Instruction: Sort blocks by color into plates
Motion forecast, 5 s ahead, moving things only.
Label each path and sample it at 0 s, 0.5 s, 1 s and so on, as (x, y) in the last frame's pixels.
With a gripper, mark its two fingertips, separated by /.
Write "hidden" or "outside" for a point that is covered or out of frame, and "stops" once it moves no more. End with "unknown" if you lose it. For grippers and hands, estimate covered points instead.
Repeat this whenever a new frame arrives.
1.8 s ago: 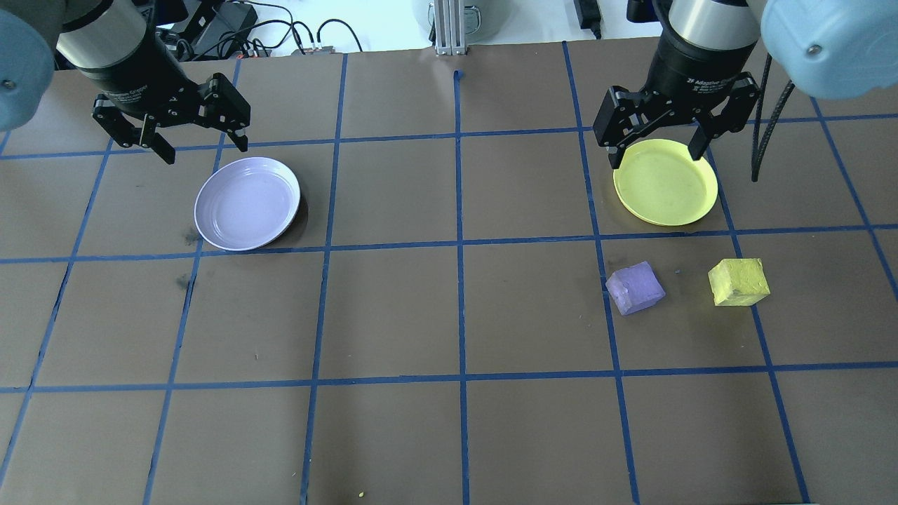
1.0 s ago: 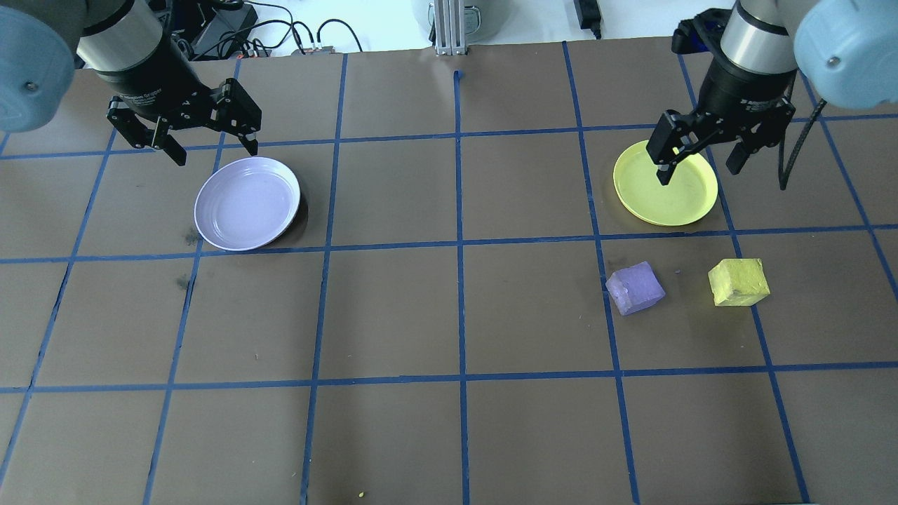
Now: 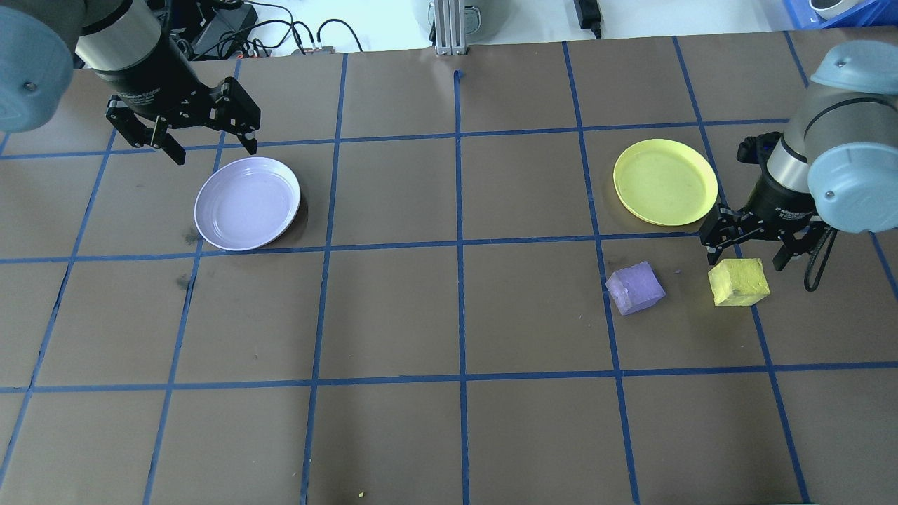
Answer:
yellow foam block: (738, 282) (738, 282) (740, 285) (737, 287) (734, 286) (732, 286) (737, 258) (706, 189) (677, 172) (668, 183) (666, 185)
robot's right gripper: (713, 262)/(776, 268) (701, 277)/(758, 277) (714, 275)/(771, 272) (725, 265)/(783, 260) (715, 268)/(772, 264) (729, 291)/(734, 291) (738, 277)/(738, 277) (711, 182)/(711, 182) (653, 169)/(703, 165) (653, 178)/(705, 175) (625, 198)/(681, 192)

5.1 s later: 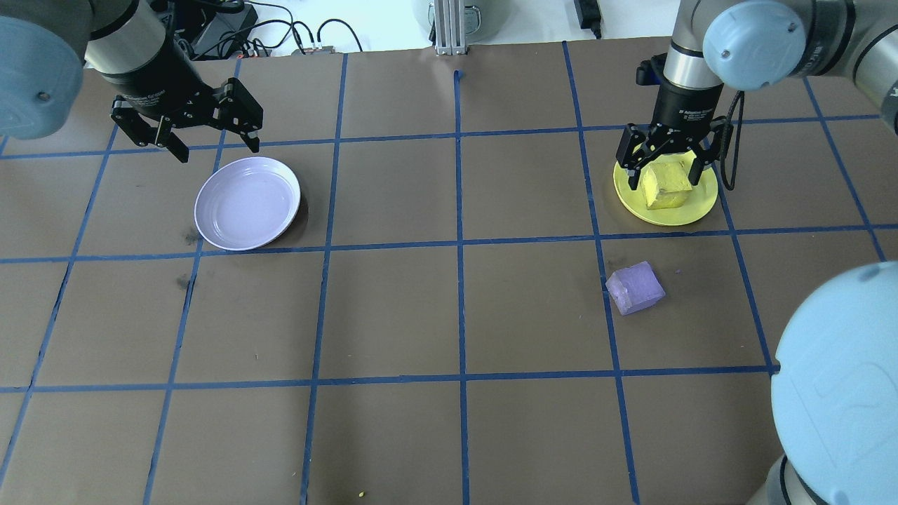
purple foam block: (636, 288) (636, 288) (636, 288) (632, 286) (618, 277) (570, 267) (474, 273) (420, 291) stops
robot's left gripper: (188, 156)/(254, 147) (188, 156)/(254, 147) (188, 157)/(254, 148) (188, 157)/(254, 148) (188, 157)/(254, 148) (188, 157)/(254, 148) (190, 159)/(255, 151) (191, 161)/(257, 153) (196, 169)/(260, 160) (207, 178)/(269, 170) (273, 192)/(336, 192)
robot's right gripper: (618, 210)/(675, 204) (610, 274)/(659, 257) (612, 300)/(657, 280) (623, 306)/(659, 290) (637, 292)/(637, 292) (577, 274)/(577, 274) (462, 279)/(462, 280) (388, 287)/(439, 298) (385, 292)/(437, 301) (409, 240)/(465, 244) (526, 183)/(593, 173)

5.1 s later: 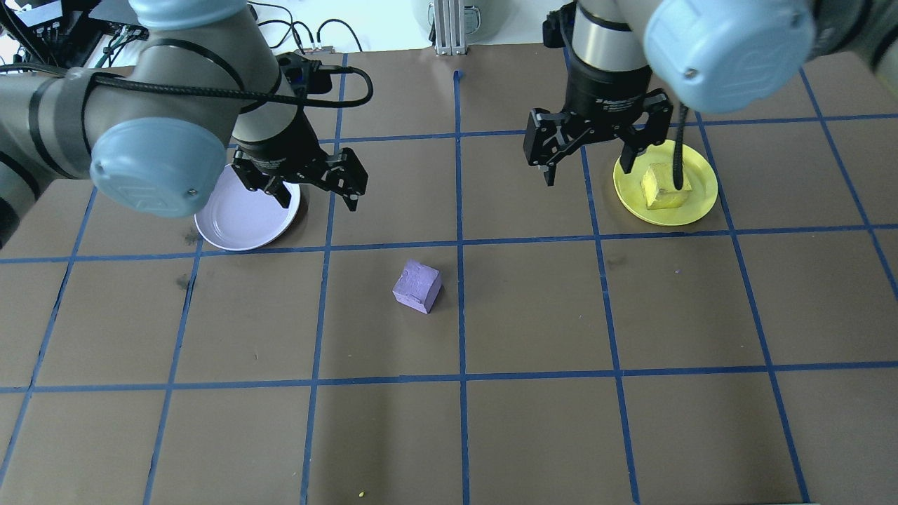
purple foam block: (417, 286) (417, 286) (417, 286) (417, 286) (417, 286) (418, 287) (399, 267) (329, 216) (256, 182) (216, 188) (231, 202)
robot's left gripper: (287, 201)/(349, 203) (344, 255)/(403, 265) (389, 262)/(441, 275) (391, 269)/(442, 282) (396, 281)/(439, 293) (419, 293)/(419, 293) (412, 287)/(412, 287) (331, 214)/(331, 214) (232, 176)/(232, 176) (194, 185)/(232, 189) (187, 183)/(235, 187)
robot's right gripper: (547, 180)/(617, 169) (614, 165)/(696, 149) (628, 165)/(709, 151) stops

